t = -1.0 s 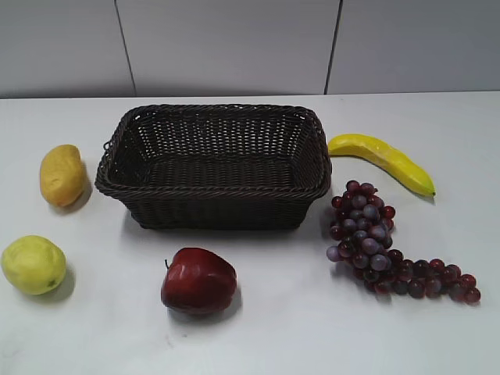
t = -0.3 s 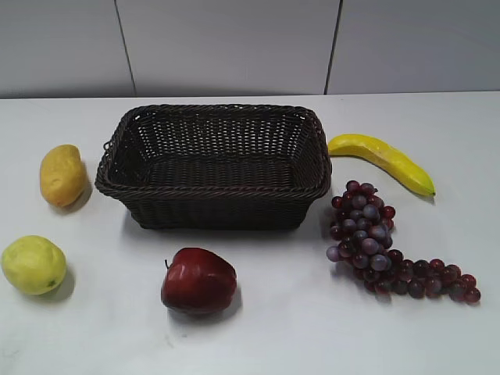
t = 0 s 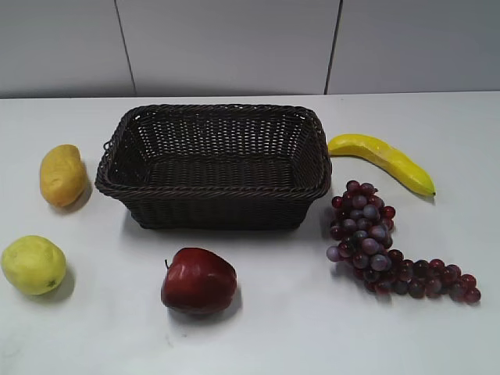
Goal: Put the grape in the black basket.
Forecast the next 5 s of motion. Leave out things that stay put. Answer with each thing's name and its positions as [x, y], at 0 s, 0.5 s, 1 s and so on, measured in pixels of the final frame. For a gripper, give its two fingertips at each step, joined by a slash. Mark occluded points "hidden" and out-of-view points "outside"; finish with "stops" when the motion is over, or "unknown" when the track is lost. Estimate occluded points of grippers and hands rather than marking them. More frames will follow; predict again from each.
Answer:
bunch of purple grapes: [390, 249] [390, 249] [390, 249] [390, 249] [389, 250] [378, 208] [359, 127] [340, 46] [271, 55] [249, 121] [239, 170]
robot's right gripper: outside outside [434, 194]/[489, 191] [352, 230]/[399, 223] [337, 250]/[374, 247] [356, 252]/[375, 250] [390, 115]/[413, 111] outside [245, 54]/[262, 50] [236, 130]/[254, 123] [230, 69]/[265, 54]

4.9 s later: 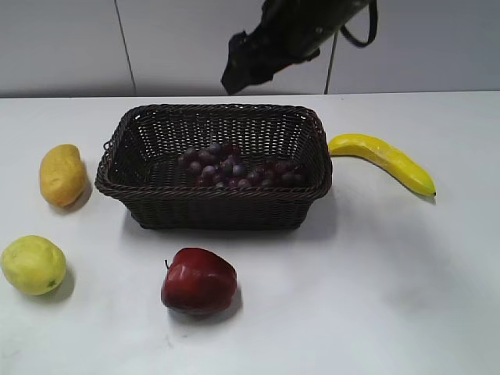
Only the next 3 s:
robot's right gripper: [228, 88]/[261, 73] [308, 36]/[351, 19] [396, 87]/[445, 65] outside outside stops

